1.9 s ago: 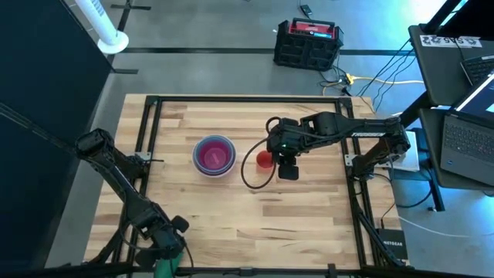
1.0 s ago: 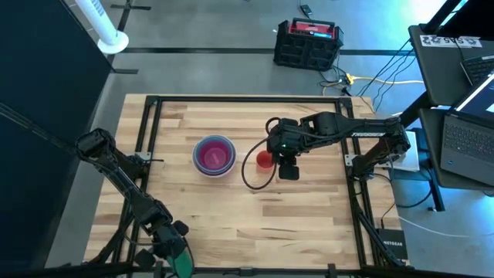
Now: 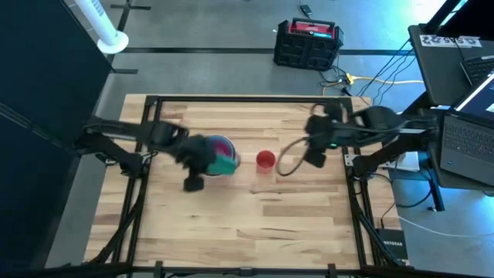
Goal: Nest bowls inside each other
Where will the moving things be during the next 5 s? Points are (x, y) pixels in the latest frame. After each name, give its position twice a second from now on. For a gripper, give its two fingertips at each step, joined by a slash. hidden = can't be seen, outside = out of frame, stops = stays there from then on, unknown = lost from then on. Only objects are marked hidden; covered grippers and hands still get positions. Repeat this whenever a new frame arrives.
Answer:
green cup: (221, 164) (257, 148) (261, 150) (260, 156) (261, 159) (261, 159) (261, 159) (260, 159) (263, 159) stops
robot's left gripper: (207, 173)/(207, 173) (244, 154)/(244, 154) (248, 154)/(248, 154) (248, 158)/(248, 158) (248, 159)/(248, 159) (247, 160)/(247, 160) (247, 159)/(247, 159) (245, 158)/(245, 159) (246, 157)/(245, 160) (250, 159)/(249, 162) (263, 171)/(263, 171)
robot's right gripper: (302, 138)/(305, 130) (328, 150)/(332, 144) (331, 159)/(334, 153) (331, 159)/(333, 152) (331, 158)/(333, 152) (331, 158)/(334, 152) (331, 158)/(334, 152) (331, 158)/(334, 152) (331, 158)/(333, 151) (328, 158)/(329, 153) (314, 161)/(314, 161)

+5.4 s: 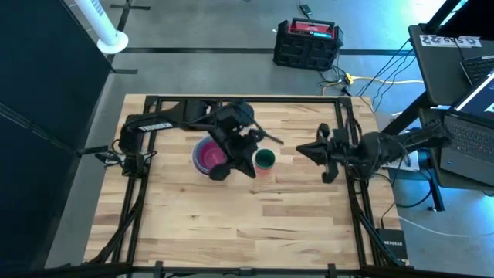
robot's left gripper: (255, 178)/(255, 178) (245, 158)/(245, 158) (219, 146)/(219, 146) (195, 146)/(195, 146) (180, 146)/(180, 146) (175, 148)/(175, 148) (188, 156)/(188, 156) stops
robot's right gripper: (298, 150)/(298, 150) (292, 147)/(292, 147) (300, 143)/(300, 143) (300, 142)/(300, 142) (300, 138)/(300, 138) (297, 145)/(297, 145) (297, 147)/(297, 147) (300, 148)/(300, 148) (313, 144)/(313, 144) (323, 140)/(323, 140) (362, 128)/(362, 128)

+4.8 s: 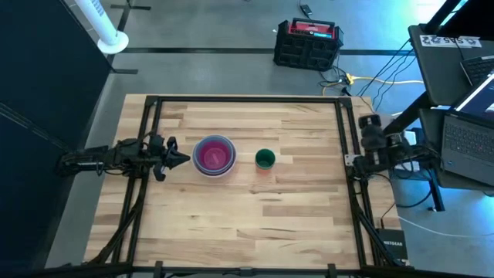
robot's right gripper: (368, 125)/(368, 125) (322, 146)/(322, 146) (305, 167)/(305, 167) (303, 166)/(303, 166) (303, 159)/(303, 159) stops

